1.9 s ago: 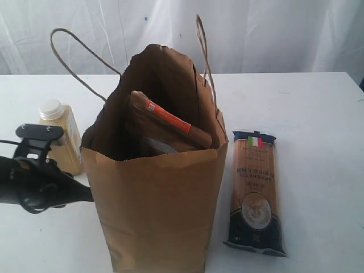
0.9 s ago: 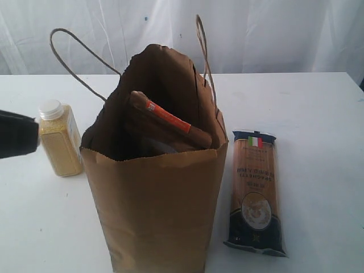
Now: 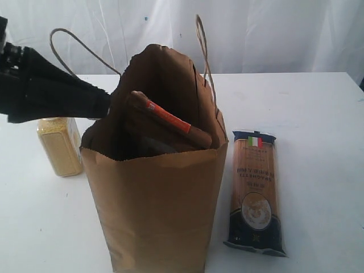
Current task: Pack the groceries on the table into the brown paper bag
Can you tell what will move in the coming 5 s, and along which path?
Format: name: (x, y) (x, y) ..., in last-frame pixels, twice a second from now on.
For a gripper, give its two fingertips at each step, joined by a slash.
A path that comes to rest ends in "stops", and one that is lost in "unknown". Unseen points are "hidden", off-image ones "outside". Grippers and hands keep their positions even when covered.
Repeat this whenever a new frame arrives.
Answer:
yellow millet bottle with white cap: (61, 139) (61, 139) (61, 139) (61, 139) (61, 139) (61, 139) (61, 139) (61, 139) (61, 139) (61, 139) (47, 111)
small white item: (94, 114) (113, 141) (124, 158) hidden hidden hidden hidden hidden hidden hidden hidden
robot's left gripper: (105, 101)/(111, 102) (124, 95)/(130, 96) (122, 86)/(146, 83) (156, 10)/outside outside outside/(21, 19) outside/(3, 80) (15, 120)/(69, 113) (39, 124)/(86, 112) (49, 133)/(81, 128) outside/(21, 63)

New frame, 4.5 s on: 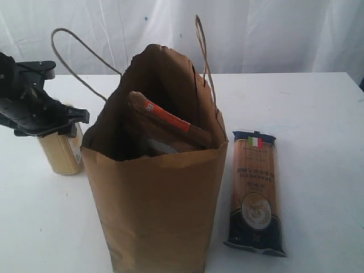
yellow millet bottle with white cap: (61, 139) (47, 111) (32, 82) (17, 64) (66, 57) (117, 57) (138, 99) (147, 121) (153, 128) (150, 123) (142, 126)
brown pouch with orange label: (164, 142) (164, 136) (165, 131) (166, 126) stops
robot's left gripper: (49, 133)/(81, 128) outside/(21, 63) outside outside outside (121, 9)/(133, 47) (148, 67)/(156, 100) (161, 100)/(167, 131) (155, 103)/(166, 129) (145, 84)/(157, 114) (144, 64)/(165, 104)

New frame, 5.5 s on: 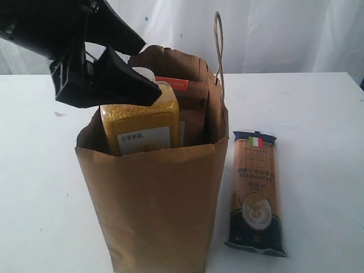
robot's left gripper: (139, 47)/(162, 89) (98, 22)/(115, 50) outside outside outside outside outside outside outside stops

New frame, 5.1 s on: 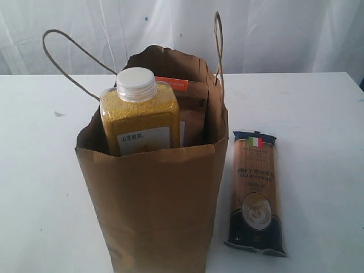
spaghetti packet: (255, 193) (255, 193) (255, 193) (257, 192) (259, 191) (262, 187) (264, 175) (261, 124) (268, 34) (271, 6) (202, 11)
robot's right gripper: outside (295, 118)/(342, 129) (243, 129)/(283, 132) (234, 141)/(271, 143) (237, 151)/(264, 152) (236, 144)/(257, 146) (241, 112)/(255, 112) (254, 63)/(270, 62) outside outside outside

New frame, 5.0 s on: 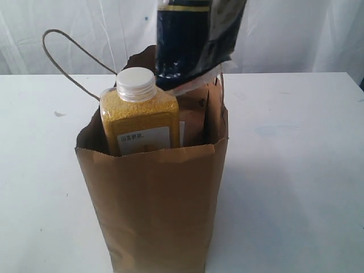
spaghetti packet: (202, 11) (141, 9) (143, 11) (163, 14) (171, 23) (166, 20) (169, 18) (174, 24) (180, 36) (175, 46) (176, 58)

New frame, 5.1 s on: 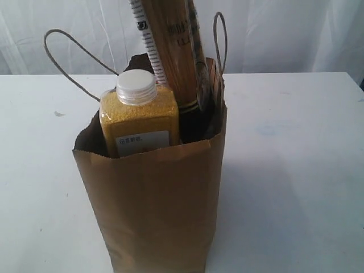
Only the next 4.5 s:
yellow millet bottle with white cap: (140, 129) (142, 133) (145, 135) stops
spaghetti packet: (177, 60) (179, 91) (179, 108) (179, 112) (175, 124) (172, 131) stops
robot's right gripper: outside (158, 4)/outside (163, 61)/(169, 54) (166, 79)/(172, 72) (162, 57)/(183, 38) (173, 10)/outside outside outside outside outside

